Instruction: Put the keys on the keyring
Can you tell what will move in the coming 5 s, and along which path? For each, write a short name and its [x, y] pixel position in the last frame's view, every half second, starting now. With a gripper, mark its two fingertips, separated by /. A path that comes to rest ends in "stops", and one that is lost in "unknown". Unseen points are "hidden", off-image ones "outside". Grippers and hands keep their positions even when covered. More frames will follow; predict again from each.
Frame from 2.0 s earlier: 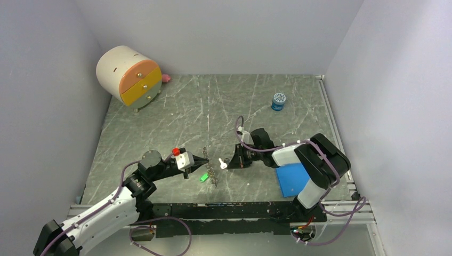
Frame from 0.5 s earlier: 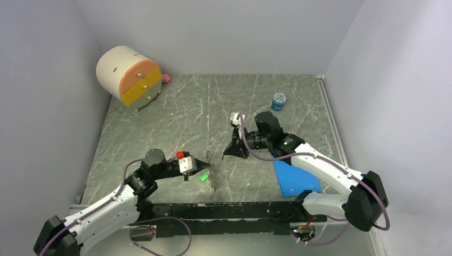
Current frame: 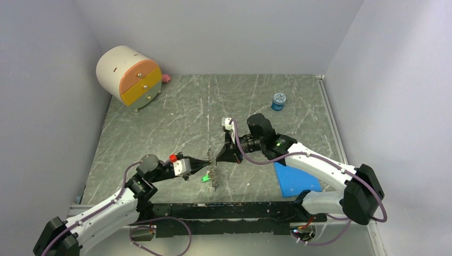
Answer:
robot's right gripper: [216, 159]/[216, 159] [215, 160]/[215, 160] [216, 162]/[216, 161] [215, 163]/[215, 162] [213, 159]/[213, 159] [212, 157]/[212, 157] [212, 157]/[212, 157] [216, 163]/[219, 147] [217, 164]/[218, 140] [211, 161]/[210, 156] [210, 164]/[208, 155]

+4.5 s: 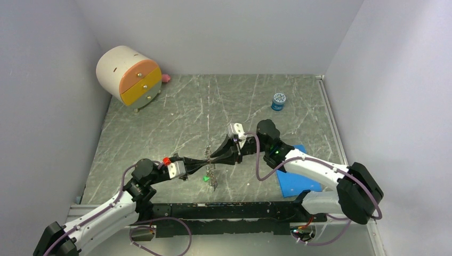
silver key with dark head: [214, 166] [214, 167] [214, 167] [214, 166] [215, 166] [217, 164] [222, 164] stops
robot's left gripper: [209, 161]/[209, 161] [210, 161]/[210, 161] [209, 161]/[209, 161] [209, 161]/[209, 161] [209, 161]/[209, 161] [204, 152]/[206, 158] [209, 155]/[210, 160] [214, 155]/[215, 161] [218, 160]/[219, 164] [218, 161]/[218, 162] [217, 160]/[217, 160]
robot's right gripper: [211, 161]/[210, 157] [210, 164]/[208, 155] [210, 164]/[209, 154] [211, 161]/[210, 157] [210, 159]/[210, 159] [213, 158]/[213, 158] [220, 157]/[220, 157] [220, 161]/[220, 160] stops

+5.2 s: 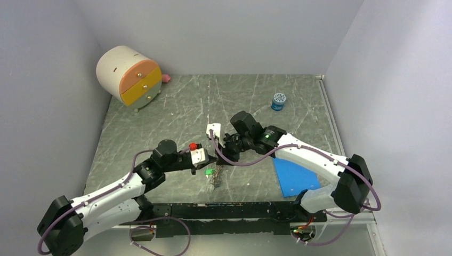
key with green tag: [208, 173] [209, 171] [211, 173] [213, 174] [212, 174] [213, 173] [211, 173] [213, 173] [218, 171] [213, 169] [214, 171]
robot's left gripper: [217, 159]/[217, 159] [216, 156]/[216, 156] [217, 154]/[217, 154] [217, 155]/[217, 155] [217, 155]/[217, 156] [212, 146]/[215, 155] [215, 155]/[216, 163] [220, 161]/[220, 164] stops
robot's right gripper: [217, 163]/[218, 155] [222, 155]/[224, 141] [219, 160]/[218, 153] [218, 159]/[217, 150] [218, 156]/[218, 155] [219, 155]/[219, 154] [220, 160]/[220, 160] [220, 160]/[220, 160] [220, 161]/[220, 160] [220, 162]/[220, 158] [225, 155]/[226, 141]

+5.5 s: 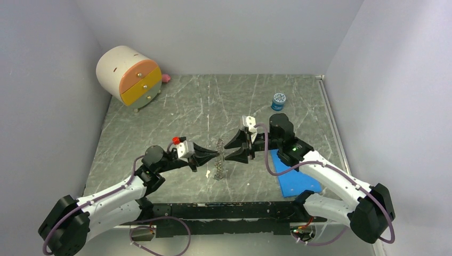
robot's left gripper: [219, 153]/[219, 153] [219, 153]/[219, 153] [218, 152]/[218, 152] [218, 152]/[218, 152] [218, 153]/[218, 153] [218, 153]/[218, 153] [218, 153]/[218, 153] [218, 153]/[218, 153] [212, 147]/[214, 156] [214, 156]/[215, 163] [217, 157]/[218, 160]
robot's right gripper: [225, 157]/[224, 148] [223, 156]/[223, 152] [223, 154]/[223, 154] [223, 157]/[223, 149] [222, 154]/[222, 154] [222, 158]/[222, 148] [221, 155]/[221, 149] [219, 152]/[219, 152] [220, 153]/[220, 153] [220, 158]/[220, 158] [219, 159]/[219, 159]

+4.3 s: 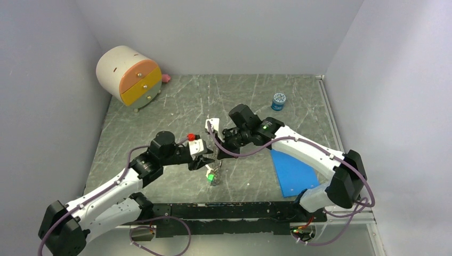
robot's right gripper: [218, 157]/[218, 157] [219, 160]/[219, 159] [219, 160]/[219, 159] [223, 156]/[224, 146] [223, 156]/[222, 148] [218, 156]/[217, 153] [218, 154]/[218, 153] [219, 154]/[219, 153] [220, 156]/[220, 156] [219, 157]/[219, 157] [218, 159]/[218, 152]

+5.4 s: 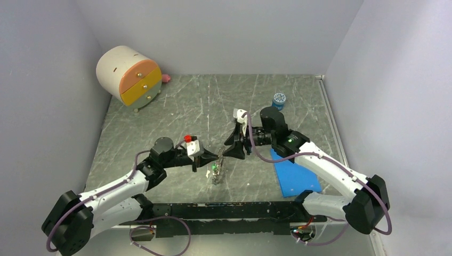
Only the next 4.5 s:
large metal keyring: [219, 165] [217, 160] [216, 156] [215, 156] [215, 156] [214, 156] stops
silver key with dark head: [222, 162] [221, 158] [219, 155] [219, 154] stops
robot's left gripper: [219, 157]/[219, 157] [215, 150]/[215, 150] stops
robot's right gripper: [223, 154]/[224, 144] [221, 150]/[221, 145] [218, 150]/[218, 148] [219, 150]/[219, 150] [220, 151]/[221, 142] [218, 147]/[218, 146] [218, 149]/[218, 149] [217, 153]/[217, 153] [217, 155]/[217, 151] [220, 154]/[222, 142]

